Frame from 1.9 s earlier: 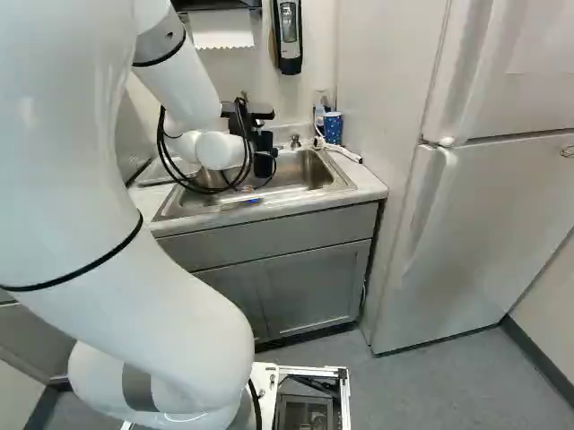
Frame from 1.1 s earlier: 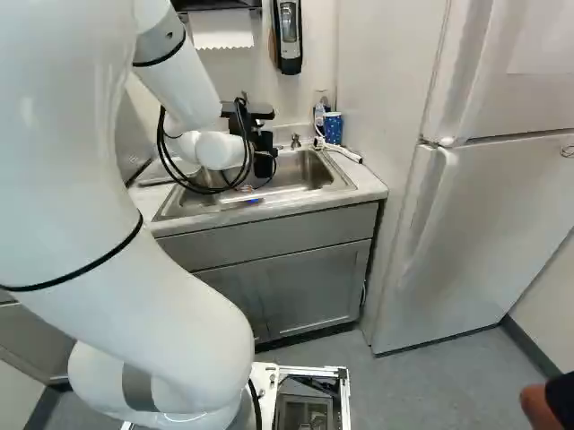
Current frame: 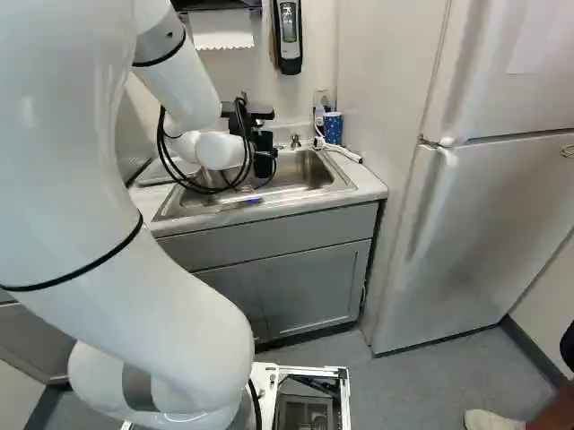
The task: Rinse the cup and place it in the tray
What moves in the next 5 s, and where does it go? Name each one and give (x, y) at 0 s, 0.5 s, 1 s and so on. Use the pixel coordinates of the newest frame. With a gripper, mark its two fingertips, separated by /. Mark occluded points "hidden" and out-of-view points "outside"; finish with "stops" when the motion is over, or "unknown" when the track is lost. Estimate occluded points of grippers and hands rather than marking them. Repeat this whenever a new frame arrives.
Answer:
dark blue cup: (262, 154) (262, 154) (262, 154) (262, 154) (262, 154) (262, 154) (262, 154) (262, 154) (259, 154) (249, 154) (237, 154)
black robot gripper: (250, 150)/(274, 150) (250, 150)/(274, 150) (250, 150)/(274, 150) (250, 150)/(274, 150) (250, 150)/(274, 150) (250, 150)/(274, 150) (250, 150)/(274, 150) (250, 150)/(274, 150) (247, 150)/(271, 150) (237, 151)/(261, 150) (226, 151)/(250, 150)

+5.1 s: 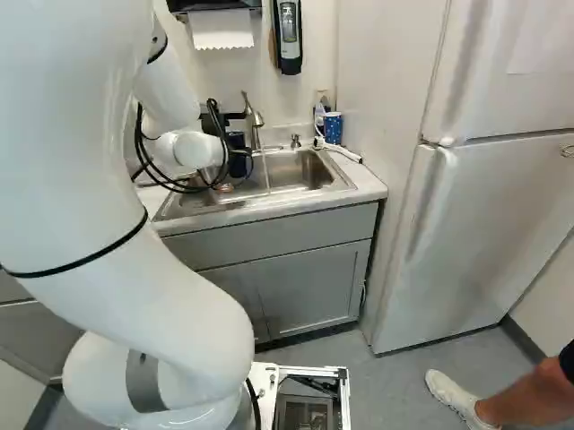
dark blue cup: (235, 154) (226, 148) (221, 140) (216, 133) (214, 130) (213, 128) (212, 125) (213, 123) stops
black robot gripper: (223, 151)/(248, 150) (214, 145)/(239, 143) (208, 137)/(233, 135) (204, 129)/(228, 128) (203, 125)/(227, 127) (203, 121)/(226, 127) (204, 117)/(225, 127) (206, 114)/(224, 128) (209, 111)/(222, 129) (212, 108)/(219, 130) (215, 108)/(216, 132)

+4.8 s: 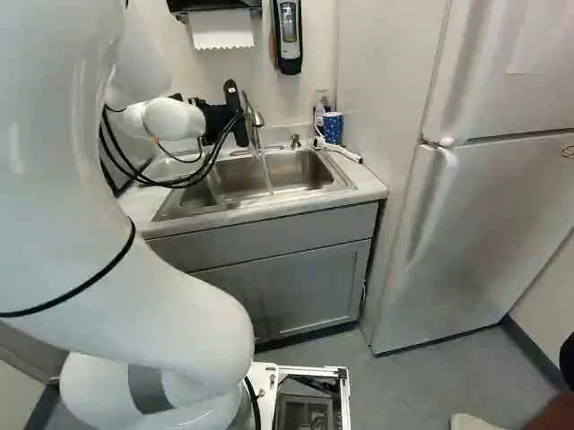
black robot gripper: (213, 107)/(217, 131) (216, 109)/(213, 133) (219, 112)/(211, 134) (218, 112)/(211, 134) (218, 112)/(211, 134) (217, 111)/(213, 133) (214, 108)/(216, 131) (211, 108)/(219, 130) (209, 111)/(222, 129) (205, 114)/(224, 128) (203, 118)/(225, 127)

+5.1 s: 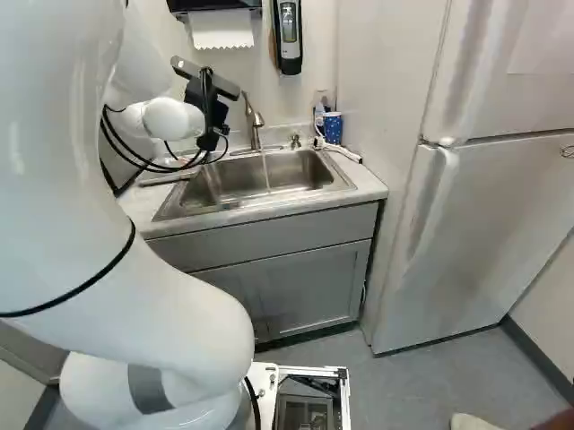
dark blue cup: (212, 126) (212, 125) (210, 125) (202, 125) (190, 125) (179, 126) (170, 132) (168, 142) (170, 149) stops
black robot gripper: (203, 118)/(225, 126) (201, 121)/(225, 124) (198, 122)/(223, 120) (190, 123)/(215, 119) (178, 124)/(203, 119) (166, 124)/(192, 119) (158, 130)/(183, 125) (156, 140)/(181, 135) (158, 146)/(183, 142) stops

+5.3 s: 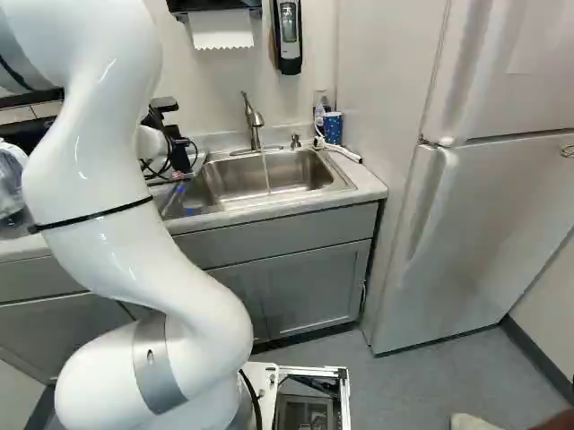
black robot gripper: (159, 147)/(184, 142) (159, 147)/(184, 142) (148, 148)/(197, 141) (142, 142)/(196, 134) (137, 136)/(194, 128) (135, 129)/(192, 122) (142, 118)/(199, 113) (151, 106)/(208, 103) (160, 95)/(217, 93) (172, 84)/(229, 84) (185, 75)/(241, 75)

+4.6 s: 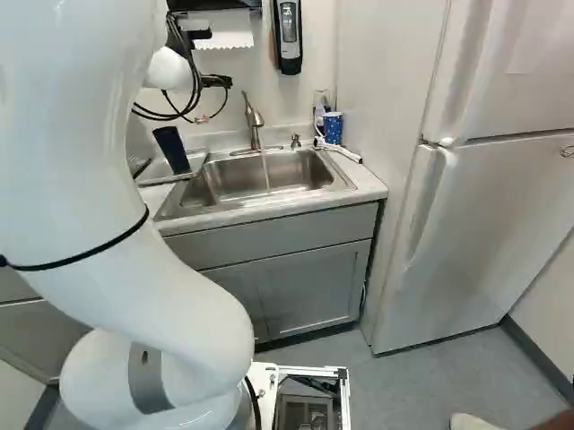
black robot gripper: (175, 82)/(231, 82) (187, 73)/(243, 73) (196, 73)/(251, 74) (194, 76)/(248, 78) (192, 79)/(247, 82) (192, 82)/(246, 85) (190, 86)/(245, 88) (189, 90)/(244, 92) (188, 94)/(243, 96) (187, 102)/(242, 103) (188, 122)/(241, 122)

